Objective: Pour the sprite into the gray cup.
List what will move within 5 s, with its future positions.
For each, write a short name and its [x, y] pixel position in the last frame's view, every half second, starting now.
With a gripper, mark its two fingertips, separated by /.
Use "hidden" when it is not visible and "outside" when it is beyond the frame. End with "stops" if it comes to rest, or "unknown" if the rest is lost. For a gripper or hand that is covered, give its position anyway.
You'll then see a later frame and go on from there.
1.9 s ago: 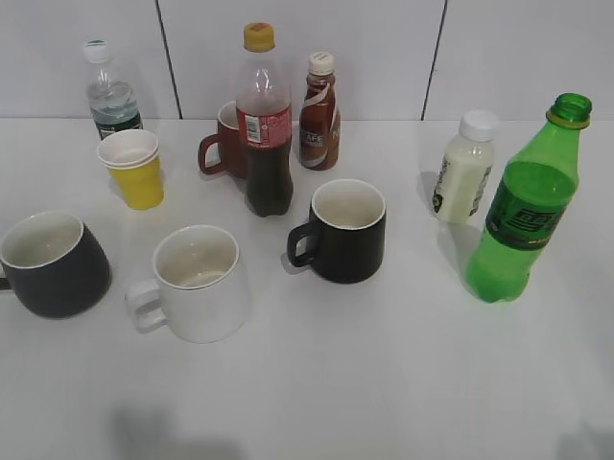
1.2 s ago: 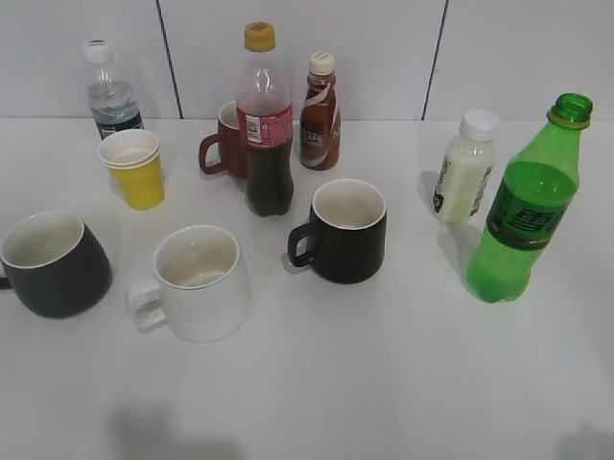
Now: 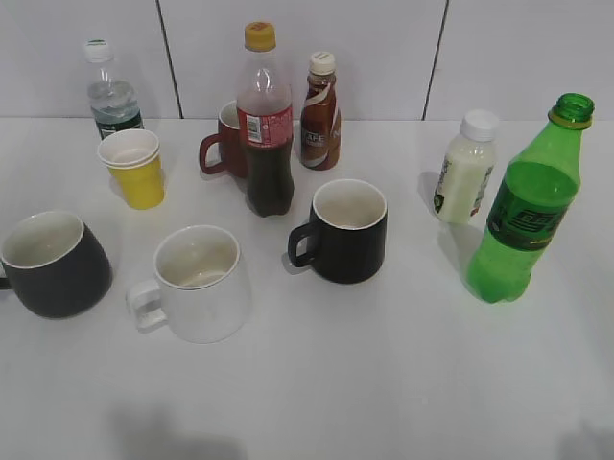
dark gray mug: [55, 264] [55, 264] [55, 264] [59, 263] [67, 262] [73, 264] [87, 270] [93, 271] [95, 271] stops
robot's left gripper: outside outside outside/[3, 270] outside/[27, 258] [28, 240]/[33, 240] [29, 262]/[32, 263] [33, 267]/[38, 268] [40, 272]/[53, 276] [16, 254]/[42, 264] [43, 257]/[64, 271] [49, 256]/[69, 270]

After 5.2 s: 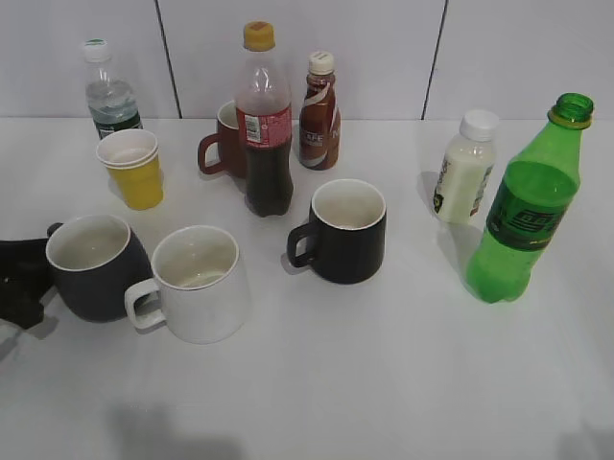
dark gray mug: [99, 268] [104, 267] [104, 267] [102, 261] [91, 231] [80, 201] [82, 183] [101, 183] [120, 182] [144, 186] [198, 198]
green Sprite bottle: [525, 204] [525, 204] [525, 204] [525, 204] [525, 204] [525, 204] [525, 204] [524, 203] [523, 202] [520, 200] [492, 174]
white mug: [197, 285] [197, 285] [197, 285] [198, 285] [203, 286] [208, 287] stops
robot's left gripper: [56, 255]/[76, 268] [70, 248]/[87, 261] [68, 242]/[85, 255] [78, 231]/[94, 244] [116, 235]/[122, 240] [71, 201]/[75, 203] [35, 151]/[40, 153] [90, 146]/[95, 149] [90, 148]/[95, 151] [91, 147]/[96, 149] [164, 159]/[168, 162]
robot's right gripper: outside outside outside outside outside outside outside [580, 228]/outside [517, 228]/[583, 219] [489, 205]/[526, 201] [462, 194]/[498, 171]

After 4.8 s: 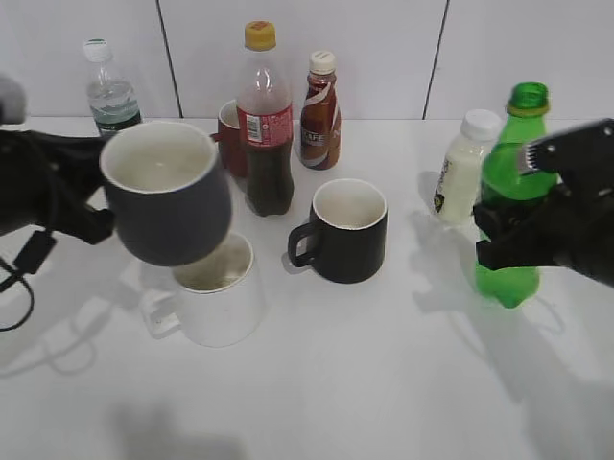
dark gray mug: [166, 193] [267, 209] [291, 199] [317, 224] [331, 221] [331, 222] [331, 222] [331, 223] [331, 223] [320, 199] [166, 132]
green Sprite bottle: [515, 198] [441, 122] [444, 89] [450, 73] [450, 60] [450, 50] [450, 49] [450, 49] [450, 49] [441, 78] [525, 115]
robot's left gripper: [121, 153]/[126, 156] [222, 159]/[226, 163] [239, 149]/[243, 153] [267, 179]/[272, 183] [277, 168]/[281, 172] [276, 169]/[281, 173] [276, 169]/[281, 173] [276, 169]/[281, 173] [276, 170]/[281, 173] [273, 164]/[277, 168] [127, 81]/[132, 83]
robot's right gripper: [482, 214]/[519, 201] [414, 146]/[442, 105] [430, 97]/[451, 45] [441, 83]/[458, 29] [446, 70]/[461, 15] [449, 61]/[463, 5] [448, 60]/[462, 4] [448, 60]/[462, 4] [448, 60]/[462, 4] [430, 91]/[448, 38] [480, 114]/[524, 99]

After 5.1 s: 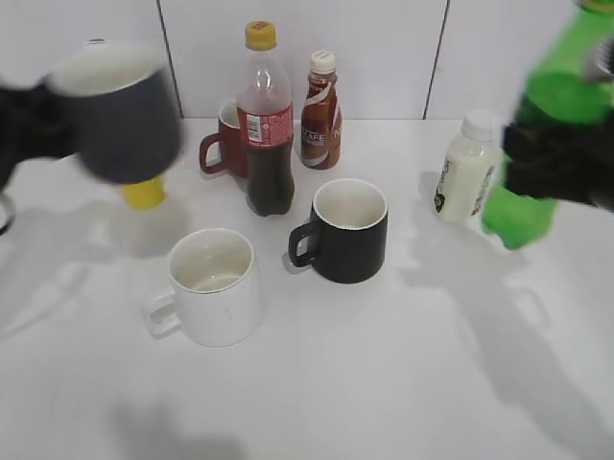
dark gray mug: [116, 113] [81, 180] [80, 222] [84, 235] stops
green Sprite bottle: [555, 125] [563, 149] [564, 155] [561, 155] [544, 166] [516, 185] [502, 194] [498, 196] [494, 197] stops
robot's left gripper: [60, 101]/[66, 102] [11, 167]/[17, 168] [34, 221]/[39, 222] [30, 237]/[43, 239] [20, 272]/[41, 275] outside/[8, 194] outside outside outside stops
robot's right gripper: [511, 138]/[556, 130] [525, 166]/[568, 162] [524, 166]/[567, 162] [524, 166]/[567, 162] [516, 160]/[559, 155] [476, 189]/[513, 183] [466, 210]/[512, 202] [483, 112]/[544, 101] outside outside outside

